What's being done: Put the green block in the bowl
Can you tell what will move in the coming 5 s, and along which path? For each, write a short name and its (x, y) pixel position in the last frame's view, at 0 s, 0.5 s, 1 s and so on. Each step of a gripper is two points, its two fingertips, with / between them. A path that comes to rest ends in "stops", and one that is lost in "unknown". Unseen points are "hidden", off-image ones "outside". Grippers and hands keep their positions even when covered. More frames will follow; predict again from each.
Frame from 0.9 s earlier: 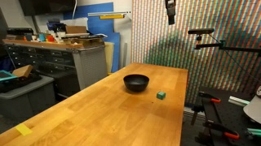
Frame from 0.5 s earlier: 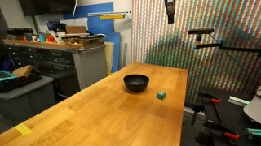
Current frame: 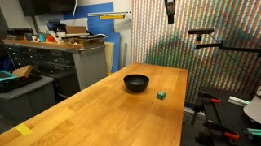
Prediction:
gripper: (171, 23)/(171, 16) (172, 25)/(172, 18) (170, 35)/(171, 32) (170, 51)/(168, 54) (171, 66)/(166, 71) (168, 73)/(162, 79) (169, 79)/(163, 86) (172, 85)/(165, 92) (170, 89)/(163, 96) (168, 92)/(161, 99) (164, 94)/(158, 100)

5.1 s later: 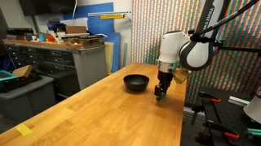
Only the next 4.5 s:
green block: (161, 95) (159, 94) (156, 91) (149, 84) (142, 78) (139, 81) hidden hidden hidden hidden
gripper: (164, 95)/(158, 100) (161, 95)/(158, 99) (158, 91)/(155, 95) (150, 82)/(148, 85) (143, 75)/(140, 78) (140, 82)/(137, 85) (138, 86)/(134, 89) (138, 80)/(130, 84) (139, 71)/(132, 75) (140, 59)/(133, 61)

